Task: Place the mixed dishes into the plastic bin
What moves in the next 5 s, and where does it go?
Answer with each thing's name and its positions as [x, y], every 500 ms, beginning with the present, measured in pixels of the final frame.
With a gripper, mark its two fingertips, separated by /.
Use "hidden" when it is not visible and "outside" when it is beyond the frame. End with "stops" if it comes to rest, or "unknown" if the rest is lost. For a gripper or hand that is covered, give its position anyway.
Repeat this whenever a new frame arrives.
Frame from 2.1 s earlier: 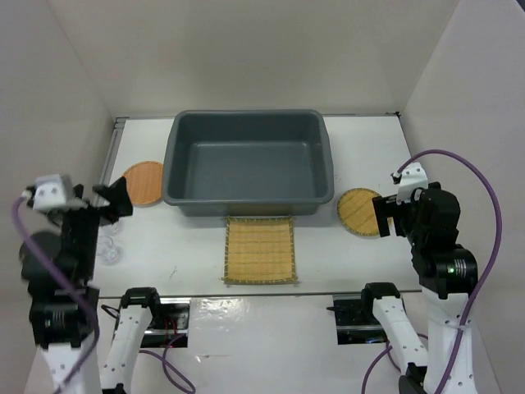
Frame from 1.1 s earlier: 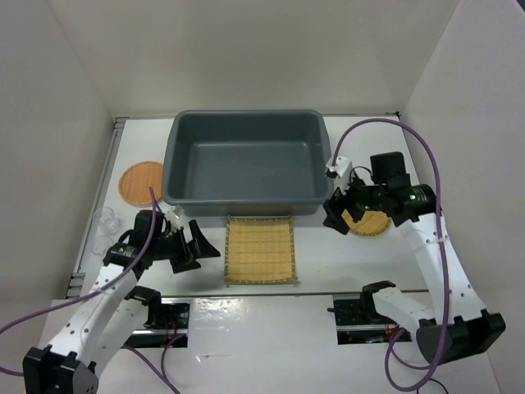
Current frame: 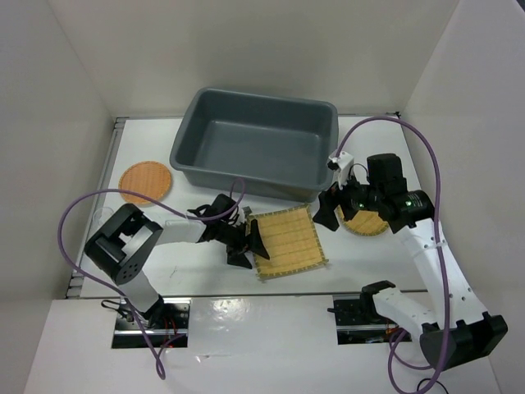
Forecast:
square bamboo tray: [287, 241] [293, 245] [294, 250] [290, 256] [285, 258] [281, 246] [276, 251] [285, 234] [291, 206] [282, 156] [278, 135]
robot's left gripper: [252, 267]/[268, 258] [260, 265]/[263, 264] [261, 261]/[261, 261] [256, 255]/[256, 255] [251, 252]/[251, 252] [250, 235]/[250, 235] [246, 240]/[246, 240] [251, 222]/[251, 222] [253, 195]/[253, 195] [242, 148]/[242, 148] [243, 130]/[243, 130]
robot's right gripper: [313, 218]/[330, 199] [314, 216]/[332, 198] [315, 215]/[333, 197] [324, 207]/[347, 193] [327, 203]/[352, 190] [329, 201]/[355, 189] [327, 203]/[352, 189] [340, 195]/[369, 184] [355, 189]/[387, 182] [366, 195]/[398, 191] [366, 193]/[398, 189]

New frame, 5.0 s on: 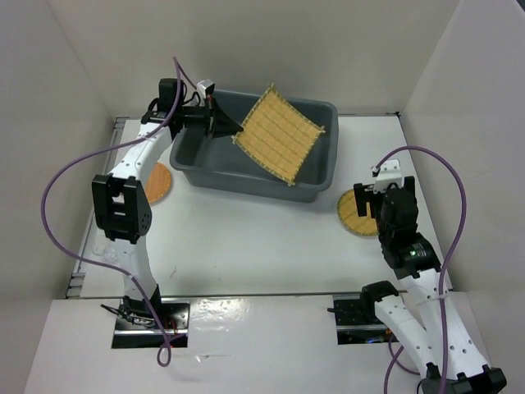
square bamboo tray: [278, 135] [273, 142] [279, 147] [280, 155] stops
round yellow bamboo plate: [364, 212] [364, 212] [364, 212] [364, 212] [364, 212] [364, 212] [360, 212] [362, 185] [382, 124] [291, 123] [283, 146]
robot's left gripper: [243, 130]/[243, 130] [246, 140]/[246, 140] [251, 147]/[251, 147] [246, 174]/[258, 156] [219, 101]/[244, 90] [201, 180]/[229, 175] [196, 194]/[223, 185] [196, 191]/[223, 181] [196, 189]/[223, 179] [184, 189]/[210, 178] [165, 196]/[192, 182]
robot's right gripper: [366, 193]/[398, 189] [362, 194]/[394, 189] [362, 194]/[393, 189] [362, 194]/[394, 190] [384, 179]/[415, 175] [388, 214]/[410, 218] [370, 219]/[379, 227] [380, 220]/[380, 220] [406, 135]/[407, 135] [305, 136]/[305, 135] [297, 151]/[298, 150]

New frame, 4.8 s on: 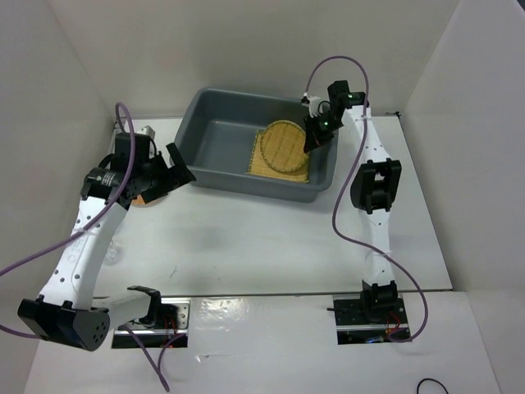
round orange woven plate: [145, 182] [145, 182] [145, 182] [145, 182] [145, 182] [140, 182] [141, 182] [142, 183] [143, 183] [152, 179] [163, 168]
robot's left gripper: [168, 191]/[194, 178] [157, 194]/[183, 179] [134, 188]/[158, 168] [124, 179]/[137, 157] [123, 176]/[135, 156] [121, 195]/[137, 176] [121, 190]/[136, 171] [112, 178]/[128, 159] [114, 196]/[131, 177] [129, 190]/[142, 172] [156, 183]/[161, 168]
robot's right gripper: [304, 151]/[305, 151] [297, 150]/[298, 150] [304, 150]/[313, 147] [327, 140]/[344, 135] [362, 198]/[384, 192] [369, 212]/[392, 206] [367, 213]/[390, 207] [366, 213]/[388, 207] [362, 214]/[385, 207] [363, 221]/[385, 214] [364, 221]/[387, 214]

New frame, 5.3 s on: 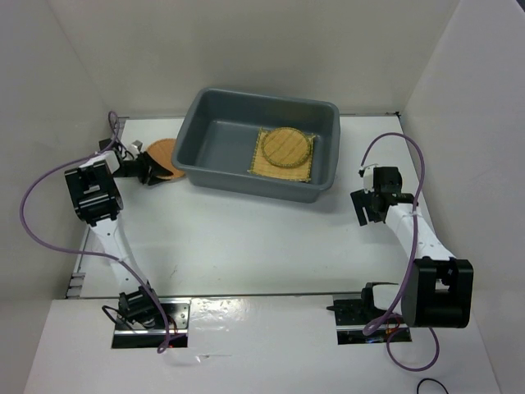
round orange woven plate: [168, 159] [128, 120] [196, 84] [279, 109] [285, 130] [287, 142] [280, 145] [276, 148] stops
robot's left gripper: [170, 178]/[172, 173] [127, 147]/[128, 145] [217, 82]/[218, 81] [277, 130]/[278, 129] [280, 146]/[281, 145] [279, 160]/[289, 143] [244, 147]/[261, 132] [235, 160]/[256, 153] [242, 151]/[247, 148] [264, 160]/[264, 160] [256, 145]/[257, 144]

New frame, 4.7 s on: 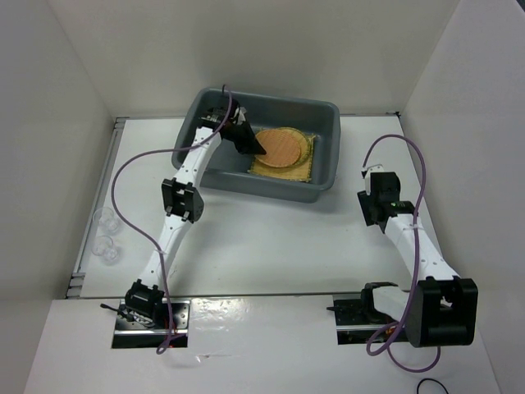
round orange woven plate: [276, 148] [276, 148] [276, 148] [285, 142] stops
clear plastic cup: [107, 220] [107, 220] [107, 220] [107, 220] [107, 220] [107, 220] [107, 220] hidden hidden [104, 213] [105, 193]
robot's left gripper: [265, 153]/[266, 153] [251, 150]/[251, 150] [252, 164]/[252, 164] [270, 156]/[273, 152] [256, 161]/[263, 158] [123, 186]/[145, 166] [111, 211]/[130, 190] [111, 226]/[130, 206] [108, 214]/[128, 195] [104, 212]/[123, 192] [118, 209]/[118, 209]

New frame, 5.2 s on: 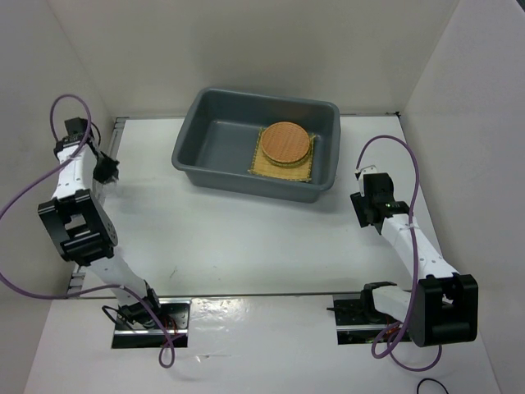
clear plastic cup: [105, 185] [183, 158] [207, 153] [210, 157] stops
robot's left gripper: [116, 179]/[116, 179] [209, 106]/[209, 106] [215, 151]/[215, 151] [218, 159]/[218, 159] [200, 154]/[225, 152] [102, 175]/[125, 152] [112, 240]/[126, 219] [111, 249]/[125, 230] [108, 248]/[125, 230] [107, 240]/[125, 222] [96, 240]/[114, 221]

